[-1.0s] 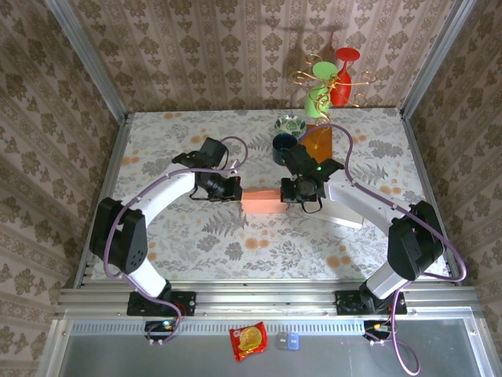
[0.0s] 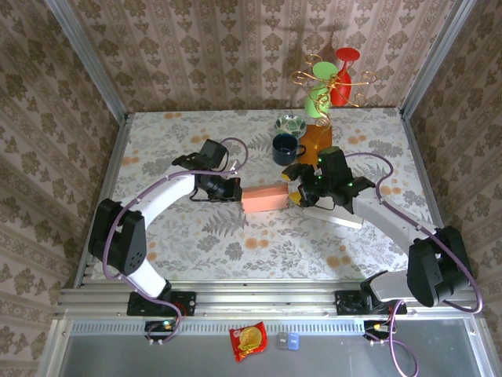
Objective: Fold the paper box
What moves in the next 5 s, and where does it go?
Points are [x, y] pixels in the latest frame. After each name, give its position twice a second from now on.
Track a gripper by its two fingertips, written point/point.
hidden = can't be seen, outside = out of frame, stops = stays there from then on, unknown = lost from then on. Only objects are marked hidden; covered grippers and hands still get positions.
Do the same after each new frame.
robot's left gripper: [240, 199]/[240, 199] [240, 199]/[240, 199] [228, 198]/[247, 193] [227, 199]/[249, 190] [224, 205]/[247, 197] [224, 203]/[247, 196] [219, 183]/[243, 178] [212, 179]/[235, 169] [206, 183]/[229, 173] stops
robot's right gripper: [283, 176]/[290, 194] [283, 187]/[288, 200] [285, 191]/[289, 200] [285, 192]/[288, 199] [285, 193]/[288, 199] [285, 191]/[292, 202] [294, 171]/[306, 185] [290, 183]/[301, 207] [277, 183]/[281, 205] [270, 182]/[272, 194] [270, 185]/[277, 208]

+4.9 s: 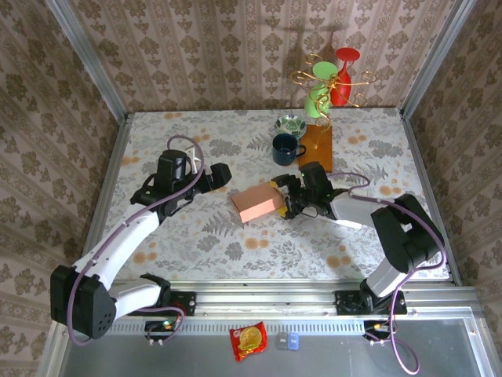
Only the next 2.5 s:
robot's left gripper: [206, 180]/[228, 172] [202, 177]/[224, 169] [165, 178]/[193, 168] [144, 190]/[175, 187] [145, 193]/[173, 189] [148, 181]/[175, 179]
robot's right gripper: [271, 186]/[277, 207] [283, 181]/[297, 205] [351, 160]/[379, 175] [350, 189]/[378, 193] [342, 177]/[369, 180] [341, 172]/[369, 175]

